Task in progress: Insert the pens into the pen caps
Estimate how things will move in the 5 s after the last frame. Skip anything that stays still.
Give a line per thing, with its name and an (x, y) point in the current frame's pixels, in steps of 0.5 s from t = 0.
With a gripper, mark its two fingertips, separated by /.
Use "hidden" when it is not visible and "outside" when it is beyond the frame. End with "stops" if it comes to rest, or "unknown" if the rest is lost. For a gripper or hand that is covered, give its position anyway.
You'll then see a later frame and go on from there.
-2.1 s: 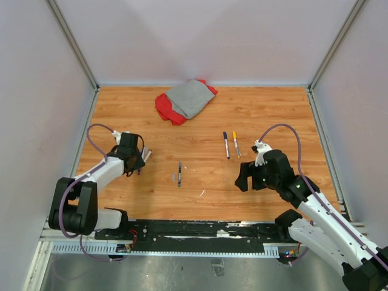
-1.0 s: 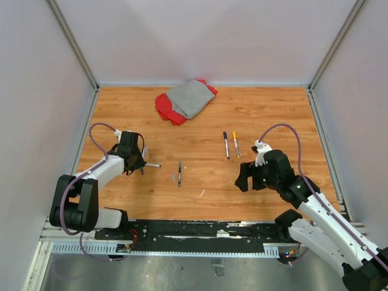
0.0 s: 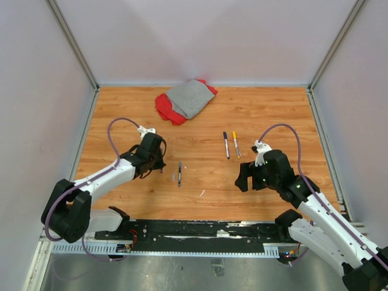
dark purple pen: (161, 161) (187, 171) (196, 173) stops
clear pen cap: hidden (146, 151) hidden hidden hidden hidden hidden hidden hidden hidden (176, 170)
robot's left gripper: (161, 163)/(162, 163) (192, 170)/(193, 170) (189, 173)/(196, 172) (154, 145)/(159, 143) (146, 150)/(150, 149) (145, 152)/(149, 150) (145, 150)/(149, 148) (145, 149)/(148, 149) (149, 150)/(151, 149) (169, 166)/(170, 166) (171, 171)/(177, 170)

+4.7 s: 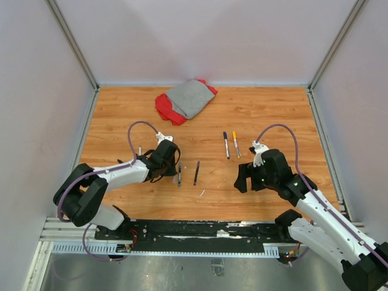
teal blue pen: (179, 174) (182, 174) (182, 174) (182, 174) (183, 173) hidden (197, 171) (198, 171) (197, 170) (191, 164) (176, 151)
robot's left gripper: (173, 171)/(175, 170) (170, 166)/(176, 165) (178, 169)/(184, 169) (178, 176)/(183, 176) (182, 177)/(184, 177) (190, 173)/(191, 173) (194, 177)/(195, 178) (196, 178)/(197, 178) (194, 177)/(199, 178) (195, 178)/(196, 178) (181, 163)/(182, 163)
robot's right gripper: (235, 184)/(252, 180) (235, 184)/(252, 179) (235, 185)/(251, 181) (235, 185)/(251, 181) (235, 185)/(252, 180) (231, 175)/(247, 172) (207, 167)/(219, 168) (198, 167)/(203, 168) (194, 166)/(195, 166) (192, 166)/(194, 166) (204, 162)/(217, 162)

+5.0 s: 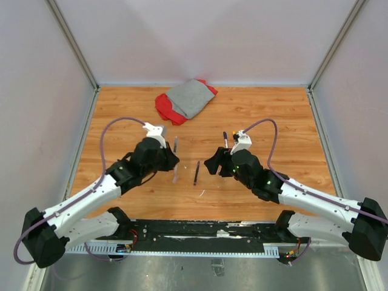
teal blue pen: (175, 150) (143, 133) (133, 139) (132, 140) (132, 140) (134, 141) (137, 140) (156, 143) (172, 140) (184, 144) (192, 149)
clear pen cap: (176, 170) (176, 170) (176, 170) (176, 170) (176, 170) hidden hidden hidden hidden hidden (231, 146)
robot's left gripper: (177, 159)/(178, 159) (149, 145)/(150, 145) (139, 149)/(140, 149) (138, 150)/(139, 150) (138, 150)/(139, 150) (140, 151)/(141, 151) (142, 150)/(143, 150) (159, 152)/(160, 152) (177, 148)/(177, 148) (191, 148)/(192, 149) (193, 154)/(194, 155)
robot's right gripper: (205, 162)/(219, 162) (184, 155)/(200, 154) (172, 166)/(185, 165) (170, 168)/(180, 167) (174, 170)/(179, 170) (171, 168)/(173, 168) (185, 159)/(187, 159) (215, 167)/(217, 166) (229, 165)/(230, 164) (232, 157)/(234, 156) (228, 151)/(230, 150)

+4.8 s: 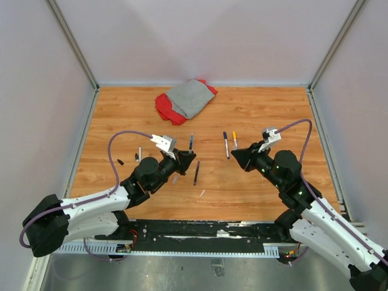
teal blue pen: (190, 147) (195, 152) (199, 157) (202, 159) stops
clear pen cap: (233, 149) (228, 143) (224, 136) (213, 134) (209, 137) (206, 140) (210, 136) (211, 135) (211, 136) (210, 137) (208, 139)
robot's left gripper: (194, 153)/(195, 153) (196, 156)/(197, 157) (203, 163)/(203, 164) (205, 166)/(206, 167) stops
robot's right gripper: (232, 151)/(234, 150) (227, 150)/(229, 149) (223, 139)/(224, 138) (211, 134)/(212, 133) (205, 138)/(206, 137) (205, 141)/(206, 141) (208, 137)/(210, 136) (210, 136)/(211, 135) (210, 136)/(211, 135) (209, 139)/(210, 138) (207, 140)/(208, 139)

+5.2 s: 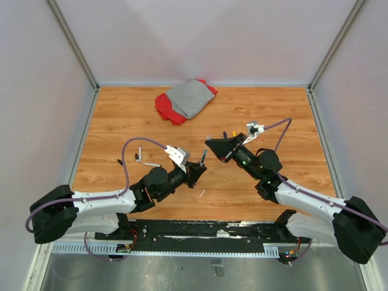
teal blue pen: (202, 160) (202, 160) (202, 160) (200, 162) (197, 166) (194, 173) (192, 168) (191, 160) (192, 155) (195, 158) (198, 161)
clear pen cap: (207, 140) (206, 142) (205, 144) (203, 146) (200, 150) (197, 159) (194, 155) (192, 146) (192, 142) (195, 145) (198, 149)
robot's left gripper: (206, 166)/(206, 167) (206, 166)/(206, 167) (205, 166)/(206, 167) (203, 167)/(204, 168) (200, 169)/(201, 170) (195, 177)/(196, 178) (186, 189)/(187, 190) (196, 161)/(197, 162) (195, 160)/(196, 160) (203, 166)/(204, 166) (204, 166)/(205, 167)
robot's right gripper: (206, 141)/(207, 140) (204, 142)/(205, 142) (204, 145)/(205, 145) (201, 148)/(202, 148) (198, 152)/(199, 151) (194, 162)/(195, 162) (188, 180)/(189, 180) (183, 194)/(184, 194) (209, 171)/(218, 167) (199, 144)/(214, 136) (196, 146)/(199, 144)

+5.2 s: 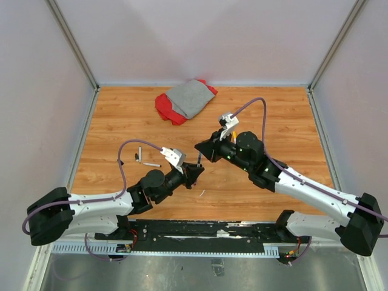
teal blue pen: (199, 162) (193, 173) (186, 181) (195, 171) (198, 160) (198, 160) (198, 160) (200, 158) (214, 148) (216, 144) (215, 144)
clear pen cap: (200, 150) (198, 158) hidden hidden (197, 147) (197, 147) (198, 147) (200, 145) (215, 153) stops
robot's left gripper: (203, 166)/(204, 167) (193, 179)/(194, 179) (189, 184)/(190, 184) (200, 173)/(200, 174) (204, 165)/(204, 165) (204, 165)/(204, 166) (204, 165)/(205, 166) (201, 163)/(206, 166) (194, 153)/(205, 158) (183, 150)/(198, 152) (181, 148)/(196, 150)
robot's right gripper: (196, 146)/(197, 145) (189, 163)/(190, 162) (185, 167)/(187, 167) (192, 156)/(194, 154) (205, 150)/(214, 143) (200, 158)/(206, 154) (195, 162)/(199, 159) (199, 159)/(200, 158) (213, 147)/(214, 147) (219, 146)/(220, 145) (217, 145)/(218, 145)

